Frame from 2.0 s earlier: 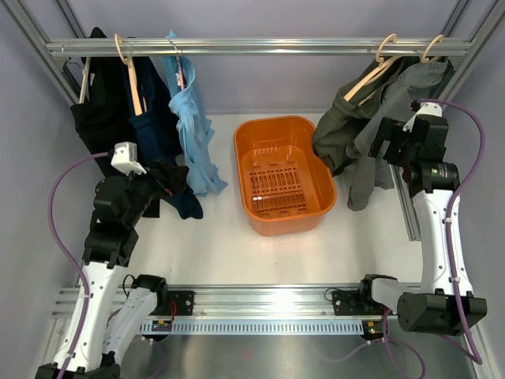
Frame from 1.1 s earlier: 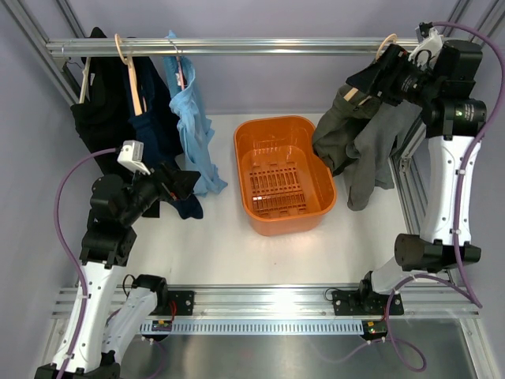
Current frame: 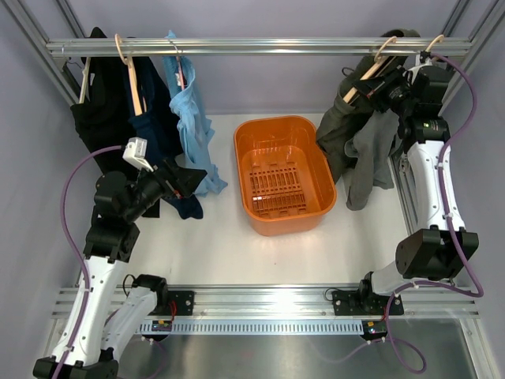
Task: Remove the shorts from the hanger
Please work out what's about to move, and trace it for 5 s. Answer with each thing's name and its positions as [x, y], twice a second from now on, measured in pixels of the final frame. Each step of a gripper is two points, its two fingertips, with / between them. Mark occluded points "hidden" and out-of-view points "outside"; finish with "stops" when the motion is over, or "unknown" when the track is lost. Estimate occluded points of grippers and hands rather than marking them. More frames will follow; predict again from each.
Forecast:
olive green shorts: [357, 106] [353, 111] [352, 112] [350, 114] [339, 137] [333, 146] [325, 156] [324, 161] [323, 165] [318, 169] [313, 168]
beige plastic hanger: [375, 69] [373, 69] [373, 68] [366, 71] [347, 96] [336, 126] [327, 149] [325, 154] [323, 161] [314, 165] [304, 164]
robot's left gripper: [186, 171]/[205, 170] [194, 169]/[213, 171] [198, 169]/[216, 171] [203, 169]/[221, 172] [252, 175]/[267, 183] [266, 151]/[280, 151] [264, 126]/[279, 137] [290, 107]/[310, 118] [301, 104]/[302, 104] [286, 104]/[286, 105] [283, 92]/[283, 92]
robot's right gripper: [355, 85]/[355, 85] [353, 84]/[353, 84] [353, 83]/[353, 83] [354, 79]/[354, 79] [338, 120]/[338, 120] [335, 178]/[335, 178] [332, 196]/[332, 196] [331, 201]/[331, 201] [329, 209]/[329, 209] [329, 220]/[329, 220] [318, 221]/[318, 221]

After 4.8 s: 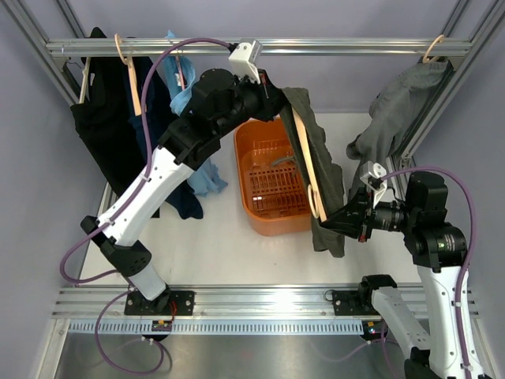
olive green shorts: [315, 167] [311, 169] [306, 168] [303, 169] [303, 186] [312, 204] [315, 218] [310, 230] [307, 240] [305, 255] [305, 257]
beige plastic hanger: [307, 164] [298, 164] [290, 164] [288, 158] [306, 137] [360, 107] [378, 96] [353, 106] [329, 122] [322, 144] [323, 154]
robot's left gripper: [286, 93]/[286, 93] [272, 99]/[273, 99] [262, 100]/[262, 100] [251, 105]/[251, 105] [284, 135]/[284, 135] [334, 179]/[334, 179] [343, 224]/[343, 224] [310, 215]/[310, 215] [307, 196]/[307, 197] [281, 201]/[294, 218] [252, 179]/[274, 201]
robot's right gripper: [321, 223]/[321, 223] [314, 218]/[314, 218] [312, 220]/[312, 220] [311, 223]/[311, 223] [307, 203]/[307, 203] [333, 161]/[333, 161] [363, 132]/[363, 132] [328, 149]/[328, 149] [320, 166]/[320, 166] [316, 169]/[316, 169] [316, 171]/[316, 171]

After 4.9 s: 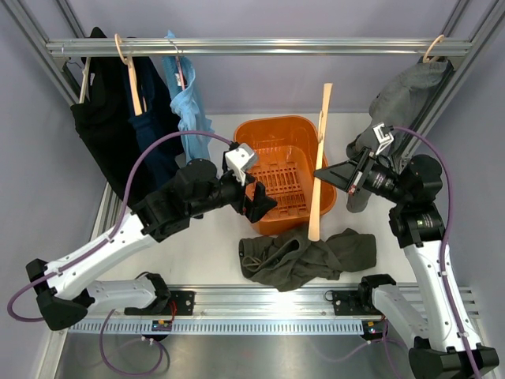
beige plastic hanger: [320, 159] [339, 117] [351, 89] [352, 86] [352, 87] [355, 85] stops
robot's left gripper: [256, 180]/[277, 202] [238, 180]/[261, 199] [233, 183]/[257, 201] [233, 183]/[257, 200] [233, 183]/[257, 200] [237, 185]/[261, 203] [238, 186]/[261, 203] [233, 188]/[256, 205] [238, 205]/[258, 222] [244, 241]/[259, 261] [230, 235]/[249, 253]
robot's right gripper: [316, 172]/[316, 172] [335, 123]/[335, 123] [348, 84]/[348, 84] [347, 82]/[347, 82] [346, 85]/[346, 85] [347, 83]/[346, 88] [345, 85]/[343, 97] [333, 148]/[348, 136] [334, 241]/[334, 207] [334, 268]/[328, 239] [324, 276]/[318, 248]

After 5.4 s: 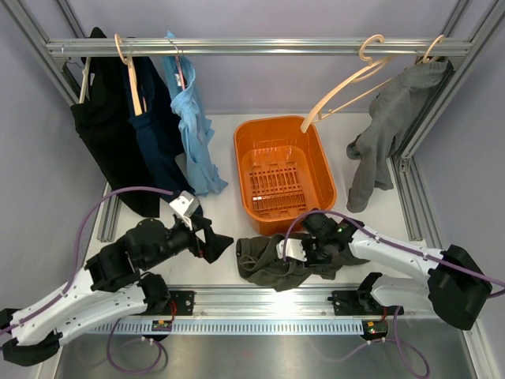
olive green shorts: [300, 260] [282, 254] [278, 164] [285, 161] [286, 170] [282, 179] [279, 186] stops
robot's left gripper: [212, 222]/[233, 238] [203, 205]/[225, 223] [195, 191]/[219, 210] [199, 192]/[222, 211] [207, 191]/[231, 210] [211, 191]/[235, 209] [221, 191]/[244, 210] [224, 191]/[248, 206] [217, 187]/[244, 197] stops
robot's right gripper: [312, 263]/[311, 259] [295, 251]/[294, 249] [290, 142]/[291, 139] [297, 150]/[298, 148] [297, 162]/[299, 160] [291, 180]/[309, 159] [300, 174]/[317, 155] [306, 161]/[327, 150] [340, 154]/[372, 150] [346, 157]/[379, 156] [347, 158]/[380, 158]

